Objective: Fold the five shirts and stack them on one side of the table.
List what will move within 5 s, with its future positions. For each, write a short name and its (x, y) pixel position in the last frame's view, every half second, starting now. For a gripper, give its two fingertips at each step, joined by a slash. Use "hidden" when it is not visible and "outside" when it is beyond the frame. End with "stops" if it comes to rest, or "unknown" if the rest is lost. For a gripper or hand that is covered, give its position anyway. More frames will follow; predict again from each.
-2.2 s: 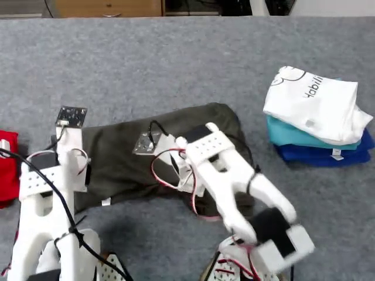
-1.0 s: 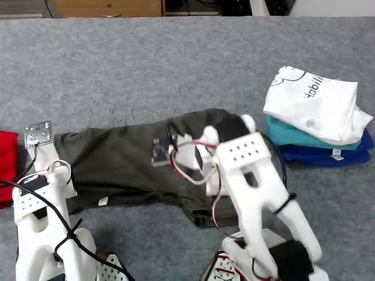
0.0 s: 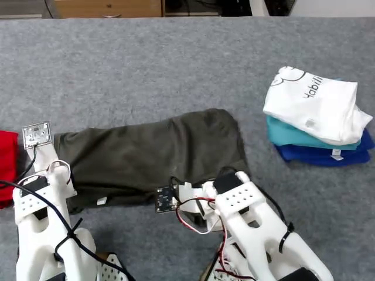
olive green shirt: (156, 164) (156, 164) (155, 163) (152, 160) (143, 157) stops
left gripper: (63, 188)/(68, 187) (63, 188)/(68, 187) (63, 188)/(68, 187) (63, 188)/(68, 187) (65, 190)/(70, 188) (66, 190)/(70, 188) (66, 190)/(70, 188) (66, 190)/(71, 188) (59, 179)/(66, 178) (56, 167)/(63, 166) (52, 160)/(59, 158)
right gripper: (210, 220)/(212, 206) (211, 215)/(212, 210) (210, 206)/(211, 201) (204, 177)/(206, 172) (194, 144)/(196, 140) (188, 132)/(192, 127) (195, 142)/(201, 130) (174, 148)/(179, 139) (200, 133)/(206, 123) (218, 128)/(224, 121) (228, 124)/(233, 118)

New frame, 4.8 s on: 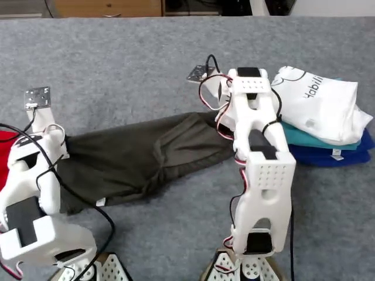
olive green shirt: (141, 156) (140, 157) (139, 157) (139, 157) (140, 157) (147, 155) (169, 149) (184, 144) (189, 139) (193, 134) (193, 134)
left gripper: (55, 160)/(61, 159) (46, 159)/(56, 157) (45, 170)/(58, 164) (50, 176)/(63, 170) (64, 175)/(71, 172) (84, 168)/(89, 167) (135, 151)/(140, 151) (165, 129)/(173, 131) (169, 110)/(180, 113) (172, 91)/(187, 95) (110, 125)/(123, 125)
right gripper: (227, 128)/(231, 123) (229, 118)/(237, 111) (245, 109)/(255, 101) (249, 115)/(259, 107) (249, 117)/(259, 109) (250, 114)/(260, 107) (264, 114)/(275, 107) (271, 114)/(282, 107) (267, 113)/(277, 106) (262, 112)/(273, 105) (189, 117)/(200, 107)

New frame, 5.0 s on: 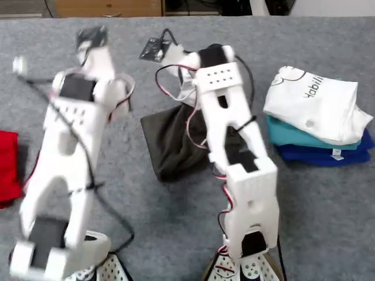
left gripper: (110, 125)/(123, 125) (95, 174)/(104, 172) (96, 176)/(104, 174) (96, 176)/(104, 174) (96, 176)/(104, 174) (96, 171)/(105, 168) (111, 153)/(120, 151) (145, 128)/(152, 126) (140, 117)/(150, 115) (139, 129)/(147, 127) (142, 135)/(148, 133)
right gripper: (189, 117)/(200, 107) (193, 117)/(202, 109) (217, 127)/(221, 124) (238, 134)/(245, 129) (233, 138)/(241, 132) (234, 146)/(240, 142) (235, 137)/(242, 133) (228, 121)/(233, 117) (231, 104)/(240, 98) (231, 133)/(238, 128) (238, 145)/(244, 141)

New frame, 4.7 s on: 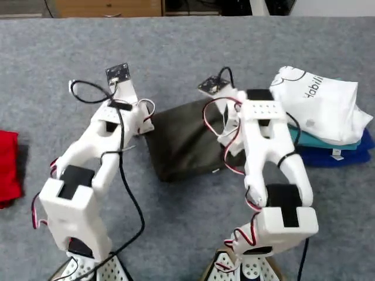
olive green shirt: (196, 137) (198, 138) (199, 138) (199, 138) (197, 136) (200, 131) (224, 124) (272, 112) (306, 103) (296, 103) (294, 103)
left gripper: (141, 137)/(148, 135) (142, 134)/(149, 132) (132, 137)/(139, 135) (106, 149)/(112, 147) (90, 156)/(97, 154) (90, 156)/(97, 154) (90, 156)/(97, 154) (90, 156)/(97, 154) (90, 156)/(97, 154) (20, 174)/(33, 167) (2, 187)/(8, 182)
right gripper: (230, 151)/(236, 146) (244, 142)/(250, 137) (247, 140)/(256, 137) (232, 151)/(249, 150) (218, 149)/(238, 152) (226, 134)/(238, 138) (259, 123)/(264, 126) (308, 117)/(312, 120) (350, 111)/(354, 114) (352, 104)/(365, 113) (324, 106)/(340, 115)

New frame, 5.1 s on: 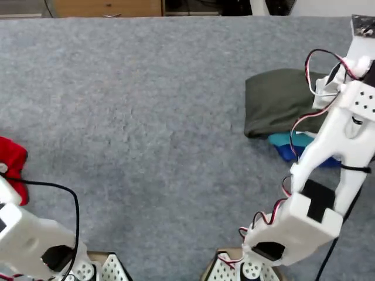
red shirt: (11, 170) (50, 160) (101, 166) (101, 166) (123, 158) (154, 157) (169, 159) (168, 159) (166, 159) (164, 160) (136, 154)
left gripper: (1, 188)/(6, 185) (104, 173)/(110, 173) (122, 177)/(142, 181) (3, 202)/(15, 193) (1, 216)/(9, 207) (5, 218)/(15, 210) (5, 219)/(16, 212) (0, 225)/(10, 218) (0, 228)/(8, 221) stops
right gripper: (316, 107)/(333, 115) (315, 109)/(332, 118) (255, 103)/(275, 106) (108, 149)/(122, 138) (153, 147)/(161, 142) (192, 141)/(202, 136) (169, 152)/(181, 144) (110, 162)/(122, 151) (79, 127)/(93, 114) (92, 155)/(102, 144) (76, 138)/(81, 133)

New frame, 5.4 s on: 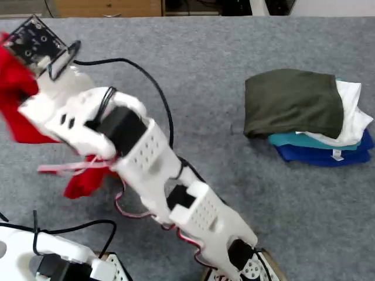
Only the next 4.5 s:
red shirt: (56, 114) (109, 145) (132, 148) (141, 149) stops
left gripper: (0, 228)/(8, 221) (0, 228)/(8, 221) (32, 206)/(47, 200) (57, 189)/(74, 186) (73, 178)/(89, 179) (69, 179)/(84, 184) (72, 176)/(83, 180) (75, 173)/(82, 176) (74, 170)/(78, 172) (69, 175)/(74, 177)
right gripper: (23, 98)/(29, 93) (124, 82)/(130, 80) (175, 100)/(181, 98) (195, 107)/(201, 105) (195, 108)/(200, 106) (195, 108)/(200, 106) (195, 108)/(200, 106) (195, 108)/(200, 106) (196, 106)/(201, 104) (205, 100)/(211, 98)

